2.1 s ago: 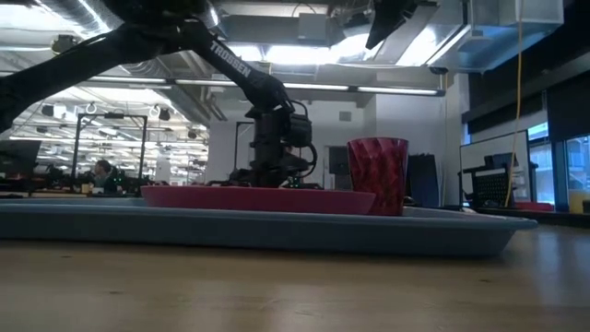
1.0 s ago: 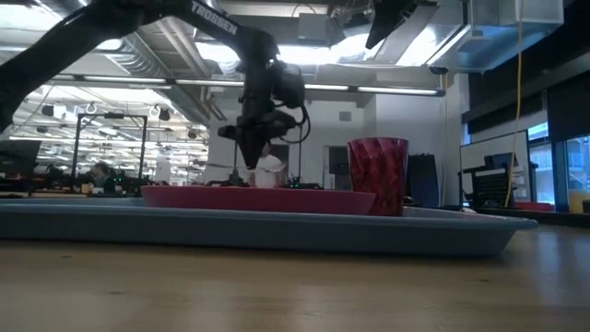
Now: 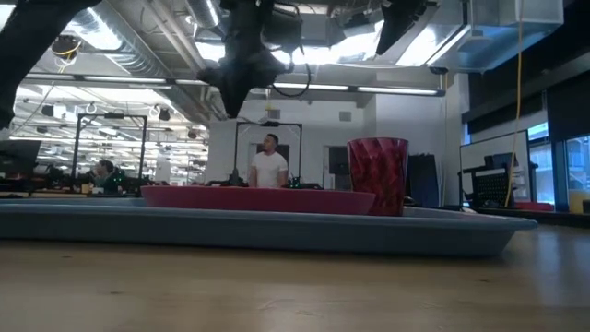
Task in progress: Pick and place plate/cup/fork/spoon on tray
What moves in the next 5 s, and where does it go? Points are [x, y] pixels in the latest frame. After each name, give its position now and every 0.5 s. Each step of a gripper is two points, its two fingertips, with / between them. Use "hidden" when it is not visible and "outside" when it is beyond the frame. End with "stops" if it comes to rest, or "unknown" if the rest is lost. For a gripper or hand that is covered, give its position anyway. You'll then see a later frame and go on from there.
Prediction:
metal fork: [220, 113] [155, 117] [124, 145] [120, 173] hidden hidden hidden hidden hidden hidden hidden
robot's left gripper: [230, 117]/[230, 117] [168, 114]/[168, 114] [145, 146]/[145, 146] [136, 190]/[137, 190] [120, 207]/[120, 207] [100, 209]/[100, 209] [97, 209]/[103, 209] [121, 197]/[127, 196] [119, 155]/[124, 155] [129, 115]/[134, 115] [130, 99]/[135, 99]
robot's right gripper: [378, 55]/[378, 55] [375, 54]/[376, 54] [362, 46]/[363, 47] [362, 46]/[363, 47] [362, 46]/[363, 47] [362, 46]/[363, 47] [362, 46]/[363, 47] [362, 45]/[364, 45] [361, 19]/[363, 21] [397, 40]/[399, 41] [434, 61]/[437, 61]

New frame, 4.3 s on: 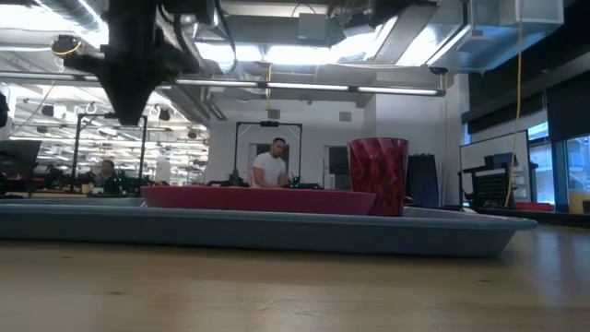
robot's left gripper: [123, 129]/[128, 129] [129, 101]/[134, 101] [131, 99]/[135, 99] [131, 99]/[135, 99] [132, 99]/[136, 99] [132, 99]/[136, 99] [133, 99]/[137, 99] [135, 99]/[140, 99] [141, 98]/[146, 98] stops
robot's right gripper: [371, 27]/[373, 29] [423, 52]/[426, 52] [449, 97]/[453, 98] [465, 139]/[469, 139] [471, 159]/[474, 159] [468, 159]/[472, 159] [474, 178]/[484, 176] [480, 204]/[490, 202] [481, 206]/[492, 203] [491, 223]/[502, 220] [494, 227]/[496, 226]

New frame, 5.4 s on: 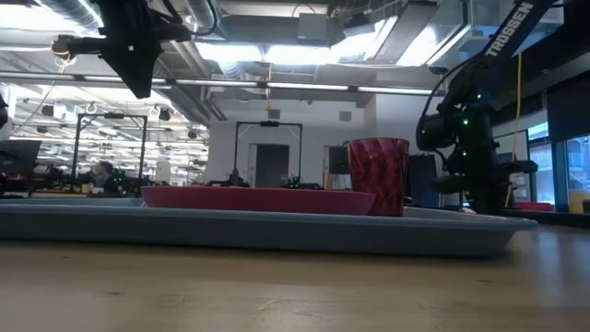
spoon with orange handle: [487, 216] [488, 213] [448, 191] [411, 157] [371, 135] [327, 134] [287, 144] [277, 165] [272, 184] [264, 180] [261, 170]
robot's left gripper: [141, 98]/[145, 98] [141, 98]/[145, 98] [141, 98]/[145, 98] [141, 98]/[145, 98] [140, 99]/[144, 98] [139, 99]/[143, 98] [133, 93]/[136, 93] [129, 79]/[132, 78] [131, 79]/[134, 78] [138, 78]/[140, 77] [156, 82]/[156, 82]
robot's right gripper: [491, 224]/[491, 224] [480, 216]/[480, 216] [451, 203]/[451, 203] [409, 158]/[409, 158] [368, 136]/[368, 136] [321, 135]/[321, 135] [281, 142]/[281, 142] [279, 169]/[279, 169] [268, 186]/[268, 186] [265, 182]/[265, 182] [266, 171]/[266, 171]

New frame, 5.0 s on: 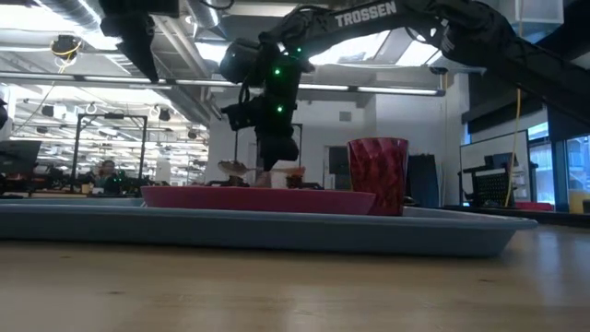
spoon with orange handle: [261, 170] [263, 164] [266, 153] [268, 144] [268, 138] [265, 132] [263, 125] stops
robot's left gripper: [156, 82]/[156, 82] [169, 100]/[168, 101] [180, 113]/[180, 113] [194, 124]/[192, 124] [211, 114]/[209, 114] [213, 113]/[210, 113] [217, 115]/[214, 115] [224, 117]/[222, 117] [221, 112]/[219, 113] [219, 118]/[217, 118] [225, 129]/[224, 130]
robot's right gripper: [266, 171]/[266, 171] [267, 167]/[267, 167] [271, 149]/[271, 149] [274, 147]/[274, 147] [271, 130]/[271, 130] [269, 128]/[269, 128] stops

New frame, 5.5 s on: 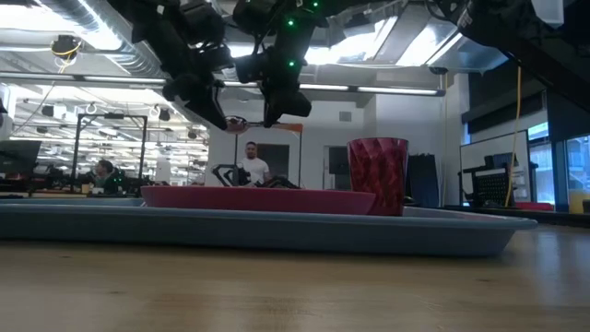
spoon with orange handle: [261, 125] [246, 135] [235, 143] [230, 144] [232, 140] [235, 127] [239, 121] [244, 116] [250, 113] [234, 106] [220, 104]
robot's left gripper: [222, 131]/[222, 131] [208, 137]/[208, 137] [199, 142]/[199, 142] [182, 141]/[182, 141] [175, 137]/[175, 137] [169, 129]/[169, 129] [182, 116]/[182, 116] [183, 118]/[183, 118] [204, 111]/[204, 111] [177, 113]/[177, 113] [179, 101]/[179, 101]
robot's right gripper: [267, 126]/[267, 126] [262, 124]/[262, 124] [267, 86]/[267, 86] [278, 50]/[278, 50] [288, 49]/[288, 49] [295, 43]/[295, 43] [301, 37]/[301, 37] [303, 38]/[303, 38] [302, 37]/[302, 37] outside outside

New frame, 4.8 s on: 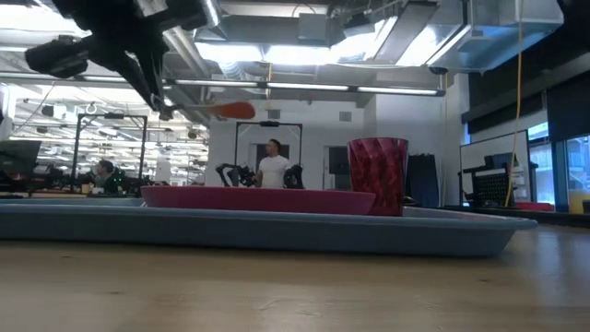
spoon with orange handle: [206, 110] [240, 95] [251, 56] [253, 39] [253, 24] [256, 20] [258, 16] stops
robot's left gripper: [157, 110]/[157, 110] [195, 88]/[195, 88] [204, 48]/[204, 48] [203, 40]/[203, 40] [208, 28]/[208, 28] [216, 18]/[216, 18] [216, 17]/[216, 17] [219, 14]/[219, 14] [222, 8]/[220, 11] [225, 4]/[222, 10] outside/[220, 6]
robot's right gripper: outside outside outside outside outside/[259, 16] outside/[258, 16] [247, 10]/[251, 27] outside/[242, 13] [243, 18]/[244, 20] [242, 17]/[243, 19] [239, 13]/[239, 15]

